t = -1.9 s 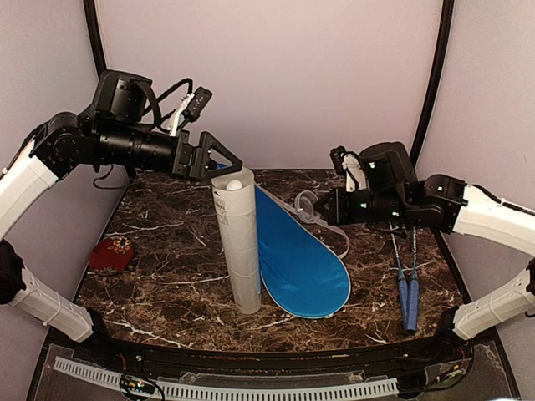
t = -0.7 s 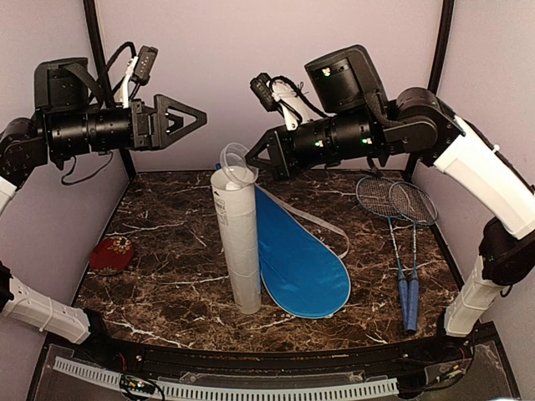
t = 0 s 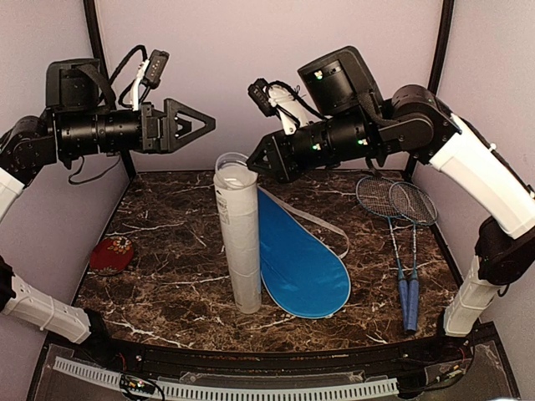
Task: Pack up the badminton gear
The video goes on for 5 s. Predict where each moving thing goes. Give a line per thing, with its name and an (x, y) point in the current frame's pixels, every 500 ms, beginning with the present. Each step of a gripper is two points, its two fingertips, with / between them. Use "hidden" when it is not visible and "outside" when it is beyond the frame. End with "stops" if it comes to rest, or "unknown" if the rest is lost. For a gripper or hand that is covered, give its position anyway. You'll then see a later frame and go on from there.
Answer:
robot's left gripper: (192, 126)/(214, 123) (205, 148)/(227, 146) (209, 157)/(231, 156) (200, 153)/(221, 151) (209, 163)/(226, 163) (215, 162)/(225, 163) (218, 166)/(226, 167) (219, 167)/(226, 168) (219, 169)/(226, 170) stops
robot's right gripper: (248, 165)/(254, 163) (238, 168)/(255, 162) (230, 167)/(253, 160) (227, 172)/(248, 167) (234, 170)/(252, 170) (232, 172)/(251, 173) (231, 162)/(251, 164) (235, 164)/(252, 166) (235, 172)/(252, 174) stops

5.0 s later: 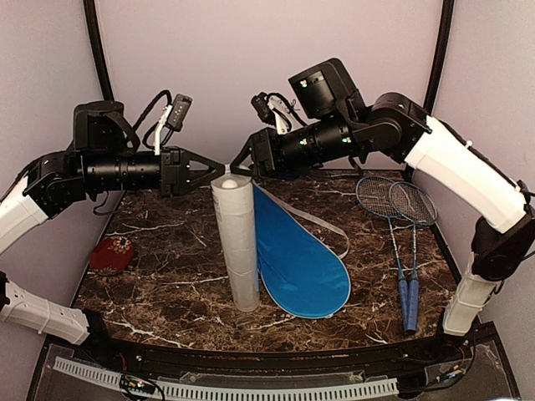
clear plastic tube lid: (232, 177) (231, 175) (231, 176) (231, 176) (231, 176) (232, 174) (230, 171) (208, 145) (153, 113) (147, 110) (142, 109)
white shuttlecock tube: (237, 236) (237, 236) (237, 236) (237, 236) (238, 235) (238, 234) (237, 231) (215, 204) (163, 169) (159, 164) (155, 163)
robot's left gripper: (218, 168)/(224, 171) (208, 136)/(218, 137) (198, 134)/(217, 137) (182, 181)/(197, 201) (225, 200)/(239, 230) (230, 191)/(251, 219) (234, 192)/(250, 211) (201, 159)/(222, 172) (146, 129)/(166, 131) (142, 128)/(161, 129) (138, 127)/(163, 129)
robot's right gripper: (233, 173)/(250, 175) (228, 164)/(252, 167) (251, 180)/(275, 173) (279, 239)/(302, 220) (294, 228)/(316, 216) (293, 222)/(315, 211) (292, 220)/(313, 211) (300, 208)/(323, 202) (305, 202)/(328, 198) (309, 203)/(333, 199) (309, 203)/(333, 200)

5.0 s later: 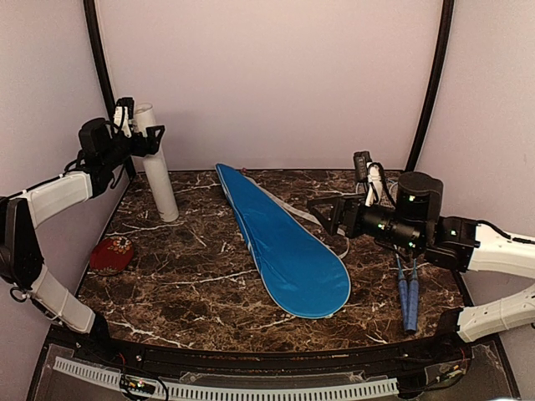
blue racket bag: (288, 251) (288, 251) (288, 251) (288, 251) (287, 251) (285, 250) (286, 246) (287, 242) (288, 235) (287, 228) (299, 197)
robot's left gripper: (138, 127)/(163, 129) (127, 127)/(154, 129) (112, 154)/(137, 152) (116, 190)/(141, 192) (139, 199)/(159, 210) (169, 214)/(183, 235) (237, 256)/(246, 291) (294, 290)/(298, 330) (301, 278)/(308, 309) (298, 274)/(299, 276) (294, 204)/(295, 205)
robot's right gripper: (309, 203)/(333, 200) (309, 207)/(333, 204) (321, 218)/(347, 220) (336, 274)/(354, 278) (340, 282)/(354, 285) (343, 285)/(344, 285) (346, 272)/(346, 272) (346, 258)/(346, 258) (347, 253)/(347, 253) (346, 248)/(348, 250) (344, 194)/(361, 204)

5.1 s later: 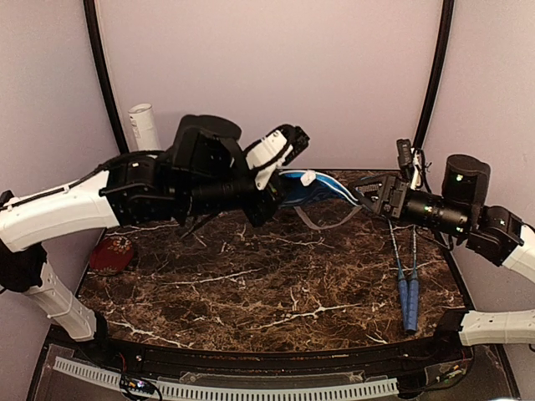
blue racket bag: (303, 189) (311, 165) (308, 156) (303, 149) (299, 145) (311, 132) (317, 159) (312, 223) (300, 259) (303, 285) (304, 289)
robot's left gripper: (293, 184)/(294, 185) (279, 154)/(280, 154) (280, 147)/(281, 148) (274, 137)/(274, 137) (268, 131)/(268, 131) (242, 111)/(254, 120) (222, 110)/(244, 120) (224, 150)/(245, 159) (231, 209)/(252, 220) (240, 226)/(258, 236) (274, 259)/(295, 274)
robot's right gripper: (348, 188)/(364, 196) (385, 188)/(387, 183) (345, 192)/(359, 178) (335, 181)/(356, 162) (335, 173)/(350, 158) (335, 149)/(335, 149) (343, 114)/(343, 115) (335, 165)/(335, 166) (333, 218)/(334, 219) (326, 234)/(328, 235) (333, 221)/(356, 232)

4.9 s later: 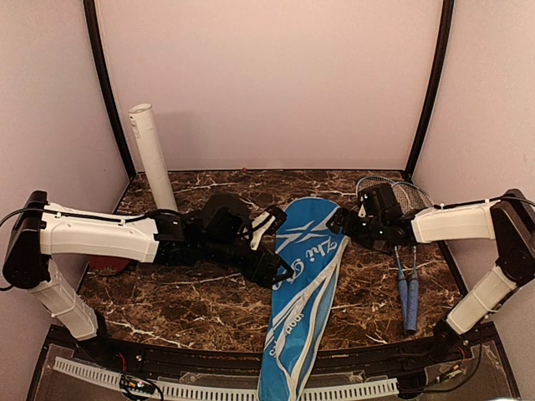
robot's left gripper: (271, 257)/(291, 272) (294, 268)/(315, 285) (293, 276)/(313, 292) (296, 285)/(312, 298) (304, 292)/(314, 301) (311, 296)/(321, 304) (311, 297)/(311, 297) (308, 286)/(310, 287) (303, 301)/(311, 306) (302, 305)/(312, 312) (305, 311)/(307, 312)
robot's right gripper: (328, 223)/(351, 235) (350, 215)/(372, 225) (351, 227)/(369, 234) (353, 231)/(370, 239) (354, 237)/(372, 244) stops

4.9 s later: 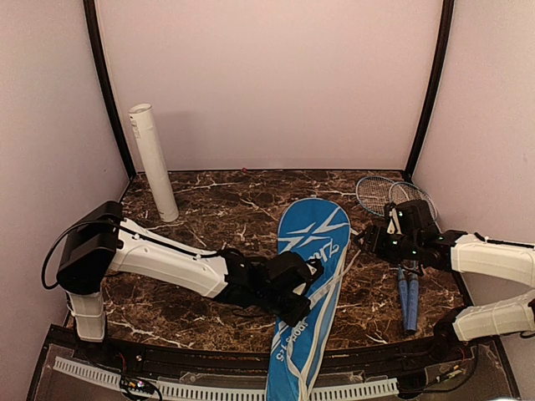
blue racket bag: (308, 290) (308, 290) (307, 289) (305, 289) (304, 289) (304, 289) (303, 289) (302, 288) (287, 279) (281, 277) (278, 277)
robot's left gripper: (304, 310)/(308, 313) (307, 305)/(307, 305) (293, 299)/(294, 299) (274, 298)/(275, 299) (289, 274)/(306, 283) (315, 300)/(325, 308) (314, 307)/(322, 313) (315, 308)/(316, 308) (296, 292)/(297, 292) (293, 276)/(294, 276) (287, 273)/(288, 273)
robot's right gripper: (355, 239)/(373, 248) (355, 239)/(373, 248) (356, 239)/(374, 247) (356, 240)/(374, 248) (360, 237)/(378, 246) (365, 239)/(384, 247) (366, 241)/(385, 249) (367, 240)/(386, 248) (379, 246)/(400, 256) (405, 249)/(425, 264) (408, 253)/(422, 265)

